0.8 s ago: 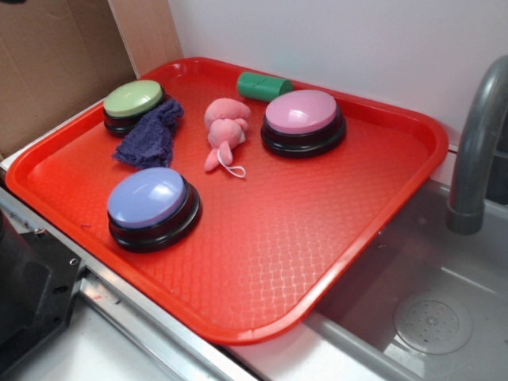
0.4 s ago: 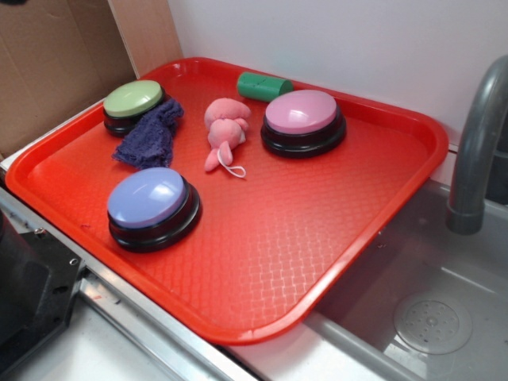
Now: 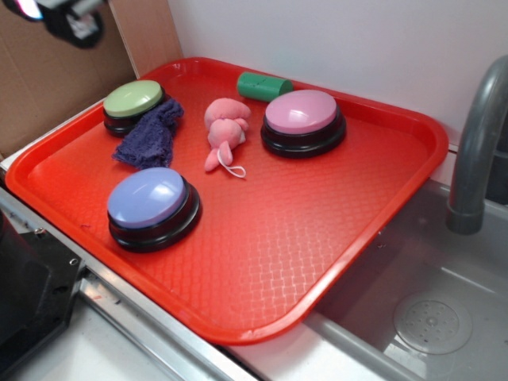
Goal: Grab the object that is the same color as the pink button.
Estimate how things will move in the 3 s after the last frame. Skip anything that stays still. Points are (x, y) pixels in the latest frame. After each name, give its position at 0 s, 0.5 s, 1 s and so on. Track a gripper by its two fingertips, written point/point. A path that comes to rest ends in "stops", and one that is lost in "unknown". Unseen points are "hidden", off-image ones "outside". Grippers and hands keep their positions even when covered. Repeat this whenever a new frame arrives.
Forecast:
pink plush bunny: (226, 130) (226, 130) (225, 130) (229, 128) (235, 128) (219, 124) (217, 92)
robot's right gripper: (50, 16)/(90, 35) (152, 71)/(195, 96) (196, 120)/(241, 144) (208, 137)/(252, 158) (215, 144)/(244, 155) (194, 145)/(218, 156) (192, 102)/(218, 113)

